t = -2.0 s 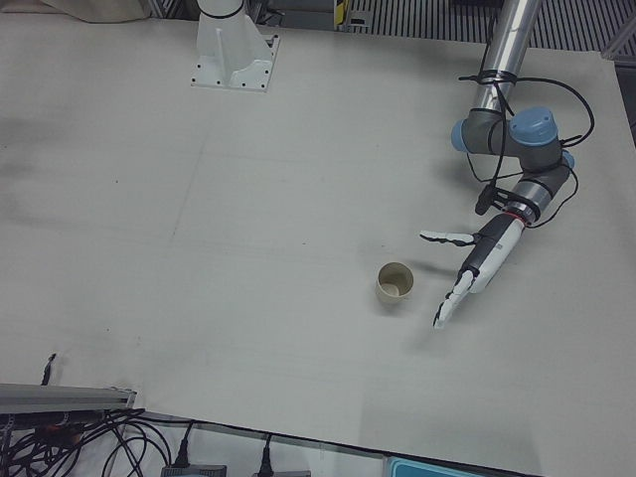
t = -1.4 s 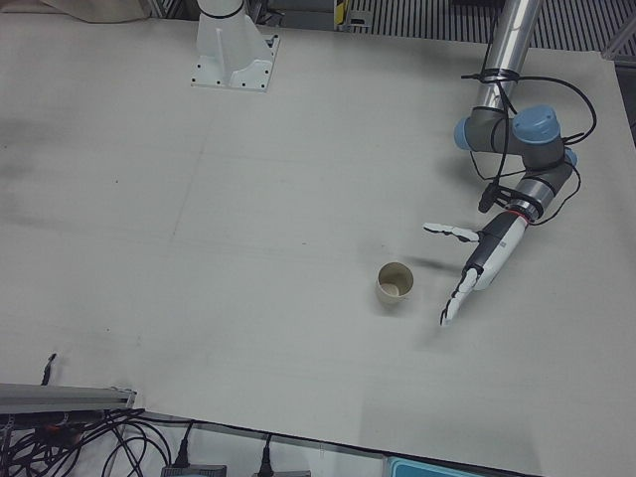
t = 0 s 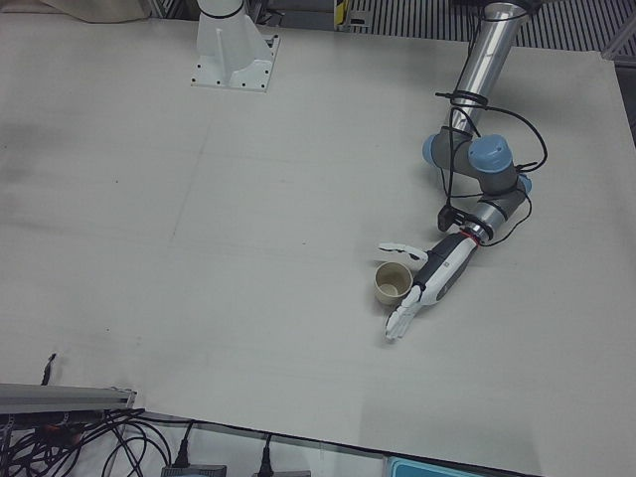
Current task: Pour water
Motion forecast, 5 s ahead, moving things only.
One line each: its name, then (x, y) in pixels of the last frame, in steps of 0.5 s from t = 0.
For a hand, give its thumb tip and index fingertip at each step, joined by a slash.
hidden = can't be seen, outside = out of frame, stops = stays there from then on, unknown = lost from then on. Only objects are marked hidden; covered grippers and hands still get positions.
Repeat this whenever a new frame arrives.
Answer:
beige cup: (393, 283) (389, 284) (386, 283) (383, 282) (383, 283) (382, 278) (382, 274) (387, 266) (392, 258) (405, 255) (417, 252)
right robot hand: (379, 246)/(388, 335) (375, 253)/(382, 337) (369, 254)/(372, 335) (365, 256)/(365, 326) (364, 261)/(368, 295) (362, 259)/(366, 291) (360, 258)/(365, 287) (364, 250)/(370, 280) (368, 243)/(376, 272) (381, 240)/(389, 268) (393, 237)/(402, 263)

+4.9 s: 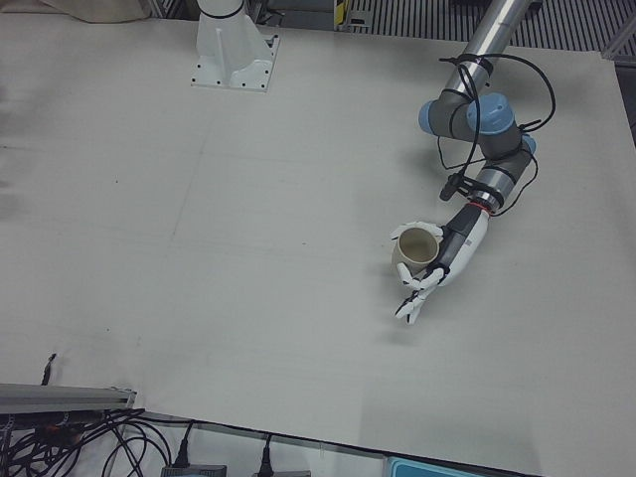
beige cup: (414, 252) (428, 248) (429, 244) (411, 240) (321, 221) (229, 202) (136, 182) (169, 198) (211, 216) (253, 234) (342, 232)
right robot hand: (391, 237)/(399, 264) (404, 234)/(413, 260) (406, 231)/(415, 256) (388, 228)/(396, 252) (309, 206)/(304, 232) (229, 183)/(209, 211) (148, 161)/(115, 191) (176, 175)/(147, 208) (212, 192)/(189, 227) (249, 209)/(230, 246) (330, 213)/(321, 245)

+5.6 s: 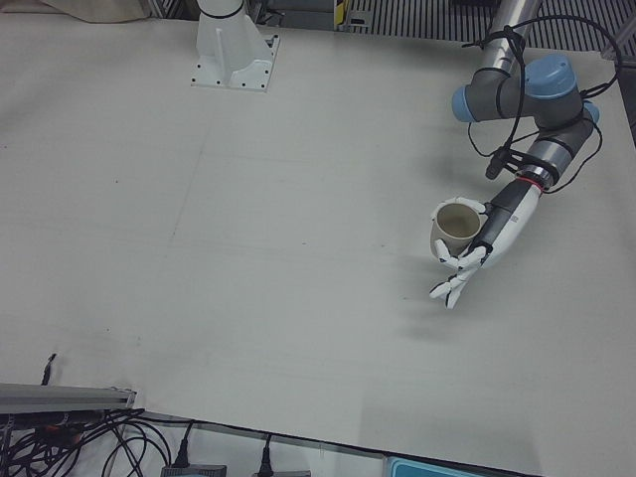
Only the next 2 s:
beige cup: (455, 228) (474, 242) (477, 251) (453, 251) (435, 251)
right robot hand: (432, 217)/(437, 241) (451, 231)/(459, 253) (456, 235)/(464, 266) (437, 224)/(441, 279) (423, 216)/(424, 289)

